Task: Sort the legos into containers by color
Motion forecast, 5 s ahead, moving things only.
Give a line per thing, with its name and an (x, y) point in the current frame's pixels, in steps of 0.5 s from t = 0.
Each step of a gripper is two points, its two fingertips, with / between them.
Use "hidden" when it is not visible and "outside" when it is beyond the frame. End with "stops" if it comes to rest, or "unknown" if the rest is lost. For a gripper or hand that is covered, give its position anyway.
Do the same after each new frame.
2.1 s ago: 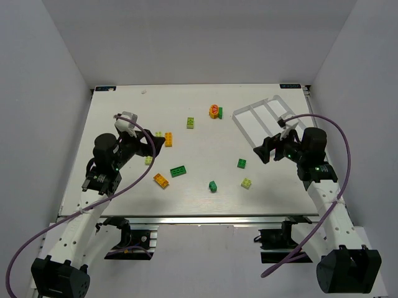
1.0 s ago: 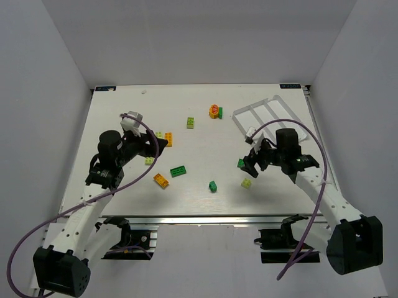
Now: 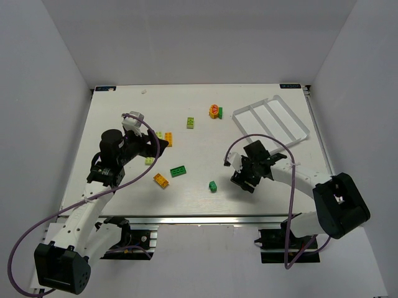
small lime brick: (149, 161) (149, 161) (149, 161) (149, 161) (149, 161) (149, 161) hidden hidden hidden (234, 131) (257, 131)
robot's left gripper: (152, 137)/(168, 142) (152, 137)/(168, 142) (152, 137)/(168, 142) (152, 138)/(168, 142) (151, 141)/(165, 143) (141, 153)/(156, 153) (140, 163)/(155, 162) (144, 163)/(152, 163) (176, 149)/(182, 150) (236, 130)/(242, 131) (252, 130)/(259, 131)
robot's right gripper: (243, 189)/(248, 175) (243, 188)/(244, 181) (244, 151)/(248, 145) (256, 136)/(262, 132) (255, 136)/(261, 132) (245, 147)/(252, 138) (245, 148)/(251, 139) (244, 149)/(251, 141) (253, 140)/(253, 140) (267, 128)/(267, 128) (269, 128)/(269, 128)

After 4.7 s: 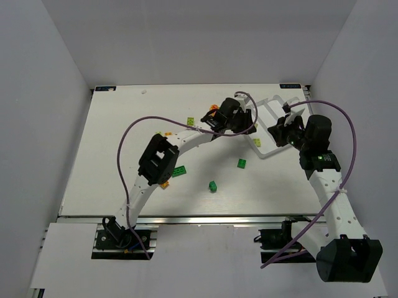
small lime brick: (254, 126) (259, 134) (259, 130) (259, 127) (259, 127) (259, 127) (259, 127) (259, 127) (259, 127) (259, 127) hidden
rectangular lime brick: (159, 137) (159, 137) (159, 137) (159, 137) (159, 137) (158, 137) (174, 134) (224, 127) (250, 129) (260, 136) (264, 138)
robot's left gripper: (249, 129)/(256, 130) (250, 128)/(263, 129) (230, 125)/(232, 125) (151, 132)/(167, 129) (147, 136)/(160, 134) (151, 137)/(161, 136) (156, 136)/(163, 135) (223, 118)/(228, 119) (256, 124)/(261, 124) (253, 124)/(263, 124) (202, 106)/(203, 106)
robot's right gripper: (269, 128)/(269, 128) (268, 129)/(268, 129) (259, 142)/(263, 137) (248, 152)/(257, 140) (246, 152)/(255, 140) (245, 154)/(254, 142) (248, 150)/(252, 145) (266, 132)/(266, 132) (271, 129)/(271, 129) (267, 131)/(272, 128) (253, 133)/(260, 127)

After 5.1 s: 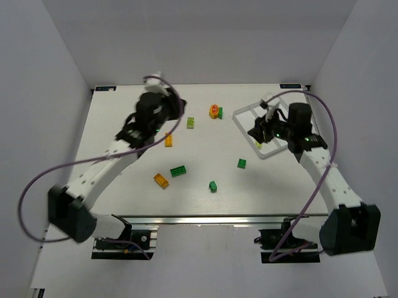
rectangular lime brick: (190, 123) hidden (190, 123) (190, 123) (196, 126) hidden (249, 122) stops
robot's left gripper: (181, 104)/(187, 103) (123, 147)/(142, 144) (128, 147)/(147, 146) (130, 147)/(149, 146) (134, 147)/(152, 147) (141, 149)/(159, 150) (144, 150)/(162, 151) (152, 151)/(167, 154) (158, 151)/(171, 156) stops
robot's right gripper: (247, 132)/(254, 126) (188, 136)/(199, 127) (183, 125)/(198, 120) (184, 123)/(196, 120) (189, 125)/(195, 124) (234, 110)/(241, 108) (242, 122)/(248, 120) (244, 126)/(254, 122) (243, 183)/(248, 167) (237, 166)/(244, 151) (239, 167)/(243, 159)

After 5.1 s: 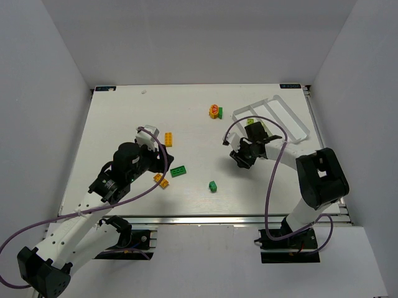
small dark green brick: (213, 186) (213, 186) (213, 186) (213, 186) (213, 186) (213, 186) (213, 185) (223, 175) hidden hidden hidden
robot's left gripper: (159, 152)/(173, 157) (162, 153)/(176, 159) (166, 155)/(180, 162) (182, 168)/(192, 172) (193, 181)/(206, 183) (204, 182)/(219, 180) (210, 185)/(216, 184) (229, 162)/(235, 161) (261, 121)/(266, 121) (266, 121)/(271, 120) (262, 124)/(270, 122)
robot's right gripper: (240, 165)/(242, 160) (252, 136)/(257, 132) (277, 126)/(284, 124) (272, 132)/(282, 129) (262, 137)/(270, 134) (262, 139)/(271, 135) (262, 138)/(271, 133) (274, 133)/(274, 133) (285, 126)/(285, 126) stops

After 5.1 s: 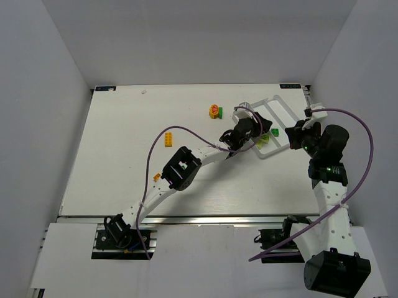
robot's left gripper: (262, 124)/(271, 122) (262, 124)/(271, 121) (264, 124)/(273, 122) (264, 124)/(274, 121) (266, 122)/(269, 121) (267, 118)/(271, 117) (200, 106)/(220, 103) (128, 152)/(151, 153) (121, 154)/(143, 153) stops
robot's right gripper: (287, 128)/(287, 128) (286, 128)/(286, 128) (286, 128)/(286, 128) (286, 129)/(286, 129) (287, 128)/(287, 128) (282, 130)/(284, 130) (253, 160)/(260, 143) (216, 190)/(209, 171) (181, 178)/(174, 162) (175, 177)/(171, 166) (191, 171)/(190, 165)

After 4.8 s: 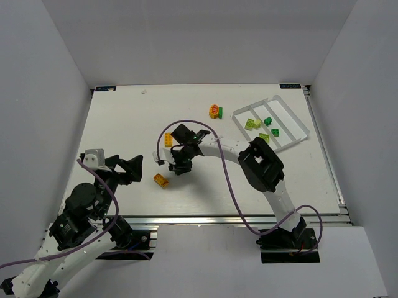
rounded orange lego with green brick: (216, 112) (216, 112) (216, 112) (216, 112) (216, 112) (216, 112) (216, 112) (215, 111) (216, 115) (223, 150) (227, 163)
robot's left gripper: (119, 154)/(141, 154) (125, 154)/(147, 156) (127, 155)/(149, 157) (129, 154)/(151, 157) (131, 154)/(153, 157) (132, 154)/(154, 157) (132, 154)/(155, 157) (133, 154)/(155, 157) (133, 154)/(155, 157) (146, 154)/(167, 161) (184, 171)/(200, 175)
robot's right gripper: (178, 174)/(177, 168) (234, 131)/(238, 126) (267, 126)/(272, 123) (271, 120)/(280, 115) (229, 115)/(236, 100) (223, 122)/(228, 107) (218, 120)/(222, 105) (217, 116)/(220, 103) (218, 119)/(219, 110) (226, 154)/(225, 145) (231, 165)/(230, 155)

